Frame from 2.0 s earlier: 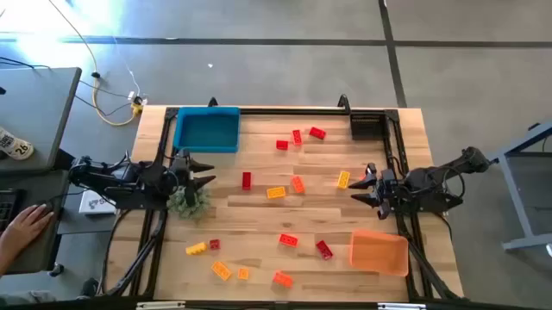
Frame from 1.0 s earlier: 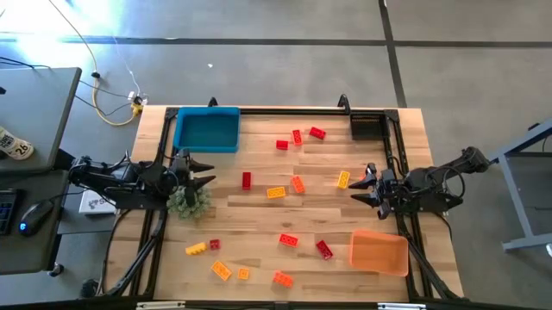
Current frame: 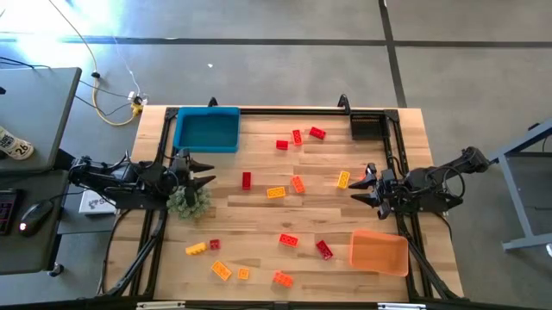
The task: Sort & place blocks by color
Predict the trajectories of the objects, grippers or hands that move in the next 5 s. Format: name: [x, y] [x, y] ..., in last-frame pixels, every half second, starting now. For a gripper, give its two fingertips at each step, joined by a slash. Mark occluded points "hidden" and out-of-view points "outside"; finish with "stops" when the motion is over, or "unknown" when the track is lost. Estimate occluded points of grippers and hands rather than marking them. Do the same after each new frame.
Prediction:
robot's left gripper: [215, 169]/[216, 177] [215, 169]/[216, 177] [215, 168]/[216, 176] [215, 169]/[216, 177] [201, 141]/[202, 146] [189, 123]/[191, 128] [198, 111]/[205, 115] [222, 119]/[230, 124] [241, 151]/[248, 155] [246, 167]/[254, 170] [245, 167]/[253, 169]

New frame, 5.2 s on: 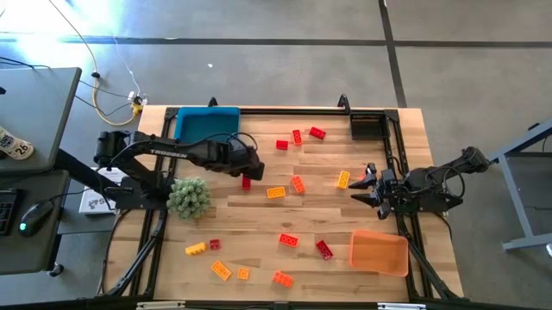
long dark red brick: [247, 181] [247, 181] [246, 181] hidden [251, 157] [236, 136] [220, 116] [217, 119] [221, 132] [221, 138] [222, 139]
robot's left gripper: [244, 169]/[252, 171] [240, 174]/[252, 176] [240, 182]/[251, 184] [244, 182]/[249, 185] [248, 167]/[252, 171] [233, 131]/[237, 135] [215, 122]/[220, 125] [214, 129]/[220, 130] [217, 135]/[223, 137] [217, 140]/[225, 142] [220, 139]/[229, 141]
robot's right gripper: [351, 196]/[348, 188] [351, 196]/[348, 188] [350, 196]/[348, 188] [350, 196]/[348, 188] [350, 196]/[348, 188] [350, 196]/[348, 188] [350, 196]/[348, 188] [350, 196]/[348, 188] [350, 196]/[348, 188] [350, 193]/[348, 187] [354, 175]/[352, 171]

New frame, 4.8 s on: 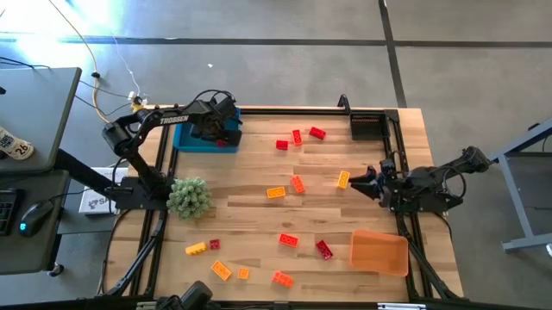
yellow-orange brick: [343, 179] [343, 179] [343, 179] [343, 179] [343, 179] [343, 179] [343, 179] [344, 180] [344, 174] [342, 163] [352, 136]
robot's left gripper: [217, 141]/[227, 143] [224, 126]/[233, 130] [232, 116]/[240, 122] [228, 116]/[236, 123] [226, 120]/[233, 129] [227, 122]/[233, 131] [227, 122]/[233, 131] [227, 122]/[233, 131] stops
robot's right gripper: [351, 185]/[349, 180] [360, 164]/[358, 160] [357, 162]/[358, 160] [347, 179]/[352, 179] [342, 181]/[349, 182] [339, 182]/[346, 184] [339, 174]/[348, 177] [337, 180]/[347, 182] [341, 183]/[346, 184] [335, 165]/[340, 165] [341, 124]/[346, 123]

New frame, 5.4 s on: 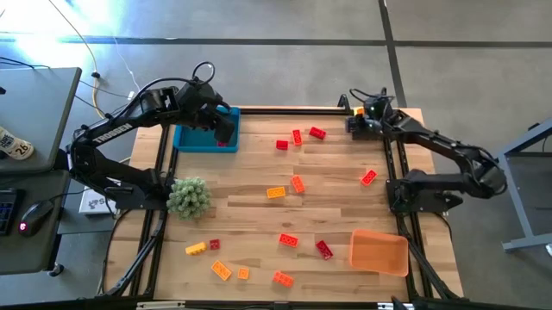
yellow-orange brick: [359, 115] hidden hidden [359, 128] stops
robot's left gripper: [225, 120]/[233, 126] [225, 120]/[233, 126] [224, 119]/[233, 125] [225, 121]/[234, 127] [224, 148]/[230, 158] [224, 173]/[226, 185] [227, 198]/[226, 212] [228, 232]/[223, 245] [221, 249]/[216, 263] [215, 243]/[214, 256] [216, 241]/[216, 254]
robot's right gripper: [354, 119]/[359, 118] [358, 128]/[363, 128] [357, 129]/[365, 128] [356, 124]/[366, 123] [344, 121]/[354, 120] [330, 135]/[340, 133] [320, 151]/[330, 148] [319, 159]/[327, 155] [319, 159]/[327, 155] [319, 160]/[327, 155] [318, 165]/[326, 160]

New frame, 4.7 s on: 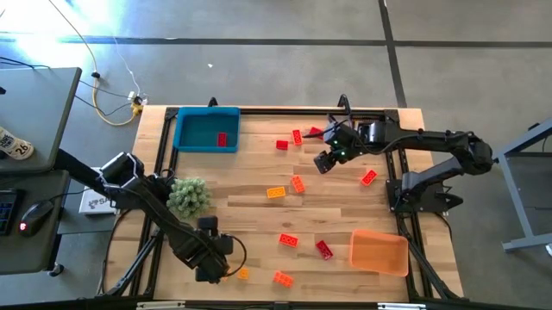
robot's left gripper: [215, 242]/[215, 255] [216, 238]/[215, 251] [214, 237]/[213, 250] [214, 236]/[214, 248] [216, 238]/[216, 247] [215, 241]/[215, 243] [218, 237]/[218, 244] [214, 230]/[216, 237] [196, 224]/[200, 230] [189, 230]/[195, 238] [199, 238]/[206, 247]

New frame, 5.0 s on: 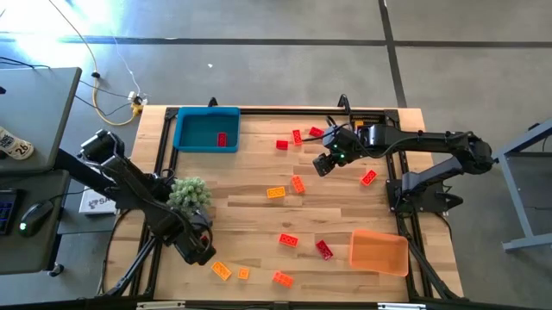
small dark red brick: hidden [206, 243] hidden hidden hidden [242, 172] hidden hidden hidden hidden [216, 141]
robot's left gripper: [199, 238]/[206, 247] [200, 239]/[207, 248] [202, 238]/[209, 247] [207, 243]/[210, 248] [235, 221]/[237, 226] [242, 171]/[245, 175] [228, 131]/[232, 135] [216, 129]/[221, 132] [217, 137]/[222, 140] stops
robot's right gripper: [318, 164]/[326, 160] [317, 165]/[325, 160] [317, 165]/[325, 160] [317, 165]/[325, 160] [313, 163]/[321, 159] [312, 164]/[321, 160] [312, 165]/[321, 162] [313, 160]/[322, 156] [314, 157]/[322, 152] [314, 159]/[321, 153] [307, 153]/[314, 145]

